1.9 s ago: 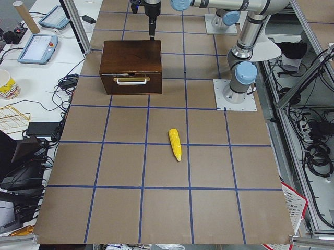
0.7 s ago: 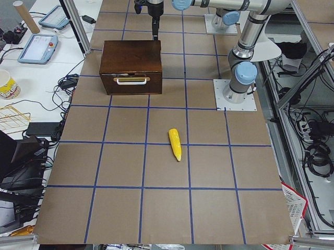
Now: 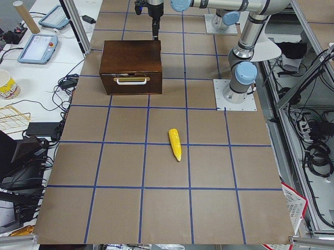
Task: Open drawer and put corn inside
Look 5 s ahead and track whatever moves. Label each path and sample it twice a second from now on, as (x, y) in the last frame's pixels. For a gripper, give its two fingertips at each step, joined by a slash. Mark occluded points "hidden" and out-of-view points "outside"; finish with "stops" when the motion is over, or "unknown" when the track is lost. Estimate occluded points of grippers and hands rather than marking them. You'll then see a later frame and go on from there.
robot's left gripper: (157, 41)/(158, 30) (151, 40)/(152, 29) (142, 55)/(143, 42) (140, 81)/(141, 66) (138, 92)/(138, 78) (137, 96)/(137, 81) (136, 95)/(136, 80) (136, 95)/(135, 81) (136, 96)/(135, 82) (135, 97)/(135, 83) (135, 99)/(135, 85)

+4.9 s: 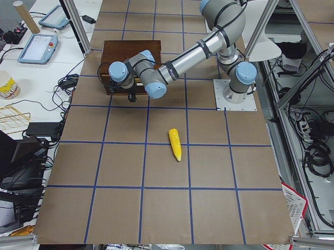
wooden drawer with white handle: (131, 81) (131, 82) (131, 83) (131, 84) (131, 85) (131, 87) stops
robot's left gripper: (135, 98)/(135, 84) (134, 101)/(135, 87) (134, 101)/(134, 87) (135, 105)/(134, 91) (136, 110)/(135, 95) (136, 112)/(135, 98) (136, 115)/(135, 100) (137, 116)/(136, 101) (138, 119)/(140, 104) (149, 127)/(157, 113) (155, 129)/(168, 119)

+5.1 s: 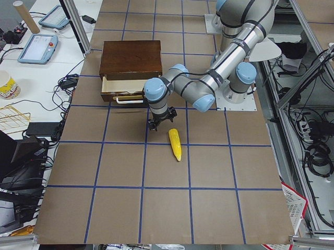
yellow corn cob: (175, 144) (175, 144) (175, 144) (175, 144) (175, 145) (174, 145) (166, 140) (158, 135) (147, 109) (138, 90) (134, 87)
robot's left gripper: (157, 130)/(171, 122) (165, 137)/(180, 133) (167, 138)/(182, 136) (166, 139)/(181, 137) (167, 140)/(181, 139) (170, 141)/(177, 140) (164, 140)/(169, 140) (152, 131)/(157, 130) (137, 108)/(140, 105) (132, 91)/(133, 87) (128, 86)/(128, 82)

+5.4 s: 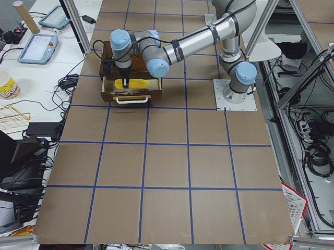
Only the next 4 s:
yellow corn cob: (131, 84) (131, 86) (130, 88) stops
robot's left gripper: (127, 88)/(127, 84) (127, 86)/(127, 82) (127, 89)/(128, 78) (127, 88)/(128, 75) (132, 70)/(134, 58) (144, 50)/(146, 38) (156, 38)/(159, 27) (158, 36)/(160, 25) (159, 35)/(161, 24)

